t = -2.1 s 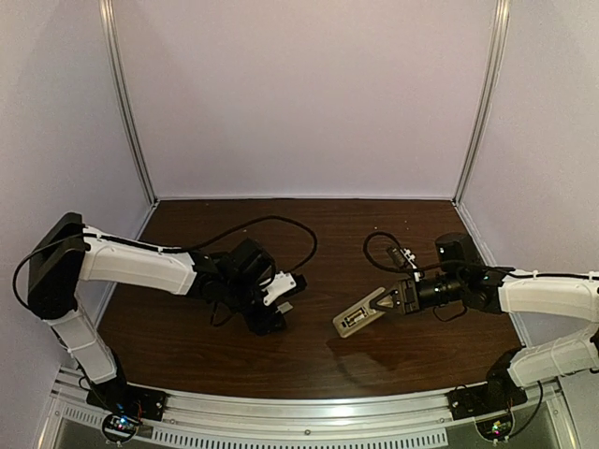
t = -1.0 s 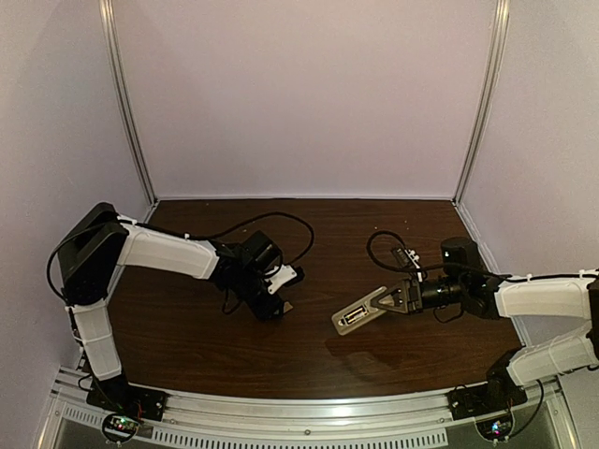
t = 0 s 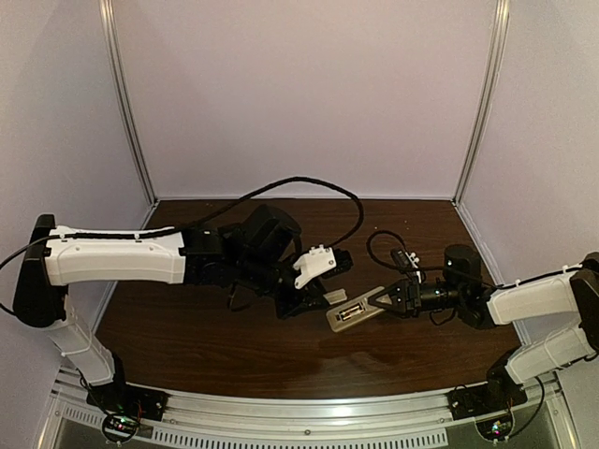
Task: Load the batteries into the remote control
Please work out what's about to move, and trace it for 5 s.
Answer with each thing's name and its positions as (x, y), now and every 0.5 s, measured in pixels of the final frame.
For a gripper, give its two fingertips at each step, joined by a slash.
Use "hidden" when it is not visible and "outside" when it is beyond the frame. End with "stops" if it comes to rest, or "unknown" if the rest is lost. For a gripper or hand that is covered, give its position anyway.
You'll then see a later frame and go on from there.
white remote control: (358, 310) (353, 316) (351, 317) (351, 318) (351, 319) (350, 318) stops
small grey battery cover: (333, 297) (338, 309) (340, 314) stops
robot's left gripper: (324, 296)/(327, 306) (328, 308)/(330, 319) (330, 313)/(332, 324) (331, 310)/(333, 320) (330, 311)/(332, 321) (333, 309)/(335, 319) (333, 313)/(335, 323) (335, 312)/(337, 325) (334, 308)/(338, 328) (330, 285)/(339, 329) (313, 269)/(326, 311)
robot's right gripper: (369, 300)/(370, 303) (364, 306)/(365, 308) (361, 308)/(361, 311) (360, 310)/(360, 313) (361, 308)/(362, 311) stops

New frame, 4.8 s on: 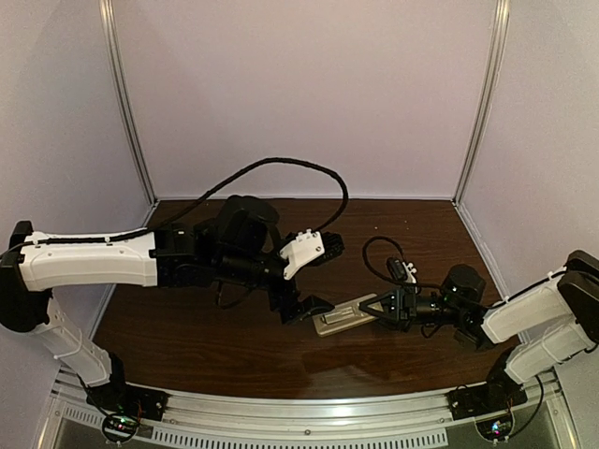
white remote control: (347, 315) (348, 314) (349, 313) (349, 313) (350, 314) (351, 316) (352, 317) (351, 307) (349, 297) (347, 289) (348, 288)
small grey battery cover: (338, 316) (339, 316) (340, 315) (341, 316) (341, 318) (341, 320) (342, 321) (340, 312) (338, 302) (337, 294) (338, 293)
robot's left gripper: (320, 264)/(332, 309) (315, 277)/(327, 316) (317, 284)/(328, 319) (325, 285)/(336, 314) (334, 295)/(341, 316) (342, 303)/(347, 316) (348, 303)/(352, 316) (330, 281)/(340, 308) (324, 287)/(325, 316) (311, 255)/(327, 299) (326, 264)/(340, 304)
robot's right gripper: (360, 306)/(360, 310) (361, 302)/(360, 305) (361, 303)/(360, 306) (361, 303)/(360, 306) (362, 306)/(361, 308) (363, 307)/(362, 309) (365, 308)/(364, 310) (363, 299)/(363, 300) (365, 285)/(364, 284) (361, 282)/(361, 283) (360, 283)/(361, 285)

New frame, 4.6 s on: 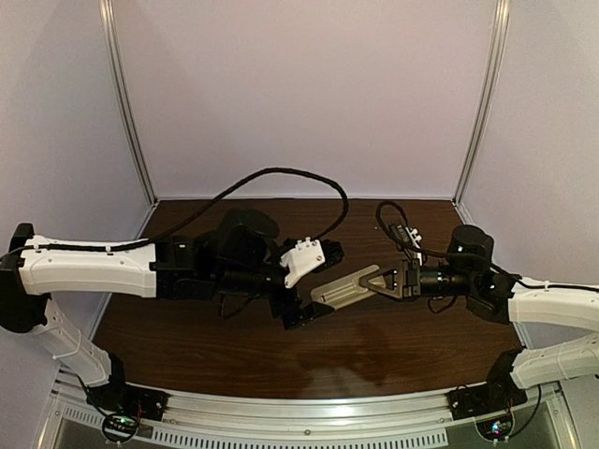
white remote control: (347, 288) (348, 289) (350, 289) (351, 290) (348, 275) (347, 262) (350, 261) (351, 260) (351, 262) (352, 268) (351, 276)
small grey battery cover: (337, 293) (338, 293) (340, 293) (341, 294) (338, 279) (337, 267) (339, 266) (341, 266) (341, 269) (342, 275) (343, 283)
robot's left gripper: (316, 264)/(331, 309) (328, 267)/(341, 306) (334, 285)/(342, 315) (337, 288)/(344, 310) (333, 286)/(338, 308) (339, 262)/(340, 287) (343, 268)/(342, 293) (344, 265)/(343, 287) (349, 272)/(346, 293) (350, 271)/(346, 291) (326, 245)/(324, 286)
robot's right gripper: (360, 282)/(361, 283) (360, 283)/(361, 285) (360, 283)/(361, 285) (360, 282)/(362, 285) (381, 250)/(380, 251) (395, 247)/(382, 228) (378, 267)/(363, 239) (371, 257)/(364, 228) (363, 253)/(358, 228) (362, 247)/(359, 227) (355, 257)/(356, 239)

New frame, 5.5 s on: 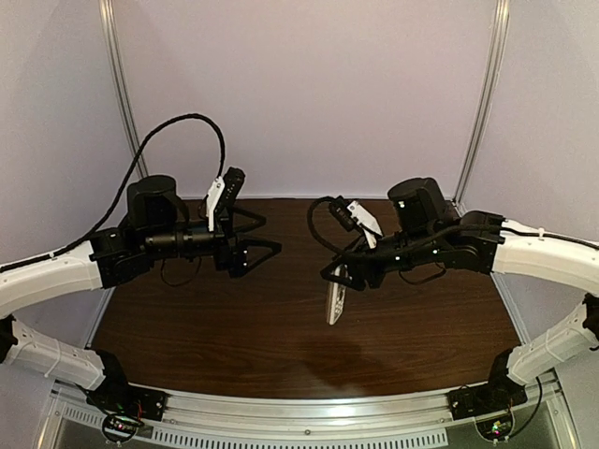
white remote control: (337, 292) (340, 316) (339, 330) stops
robot's left gripper: (266, 222)/(281, 248) (257, 233)/(274, 257) (248, 237)/(268, 260) (223, 224)/(250, 243) (213, 222)/(243, 240) (212, 223)/(242, 240) (211, 223)/(242, 240) (210, 222)/(241, 239) (213, 224)/(244, 242) (217, 204)/(247, 211) (227, 266)/(256, 271)
robot's right gripper: (324, 272)/(335, 260) (320, 303)/(332, 291) (318, 320)/(330, 307) (312, 324)/(324, 311) (310, 329)/(322, 316) (310, 330)/(322, 317) (310, 330)/(321, 317) (308, 330)/(321, 315) (299, 326)/(322, 303) (339, 247)/(368, 236) (384, 276)/(412, 273)

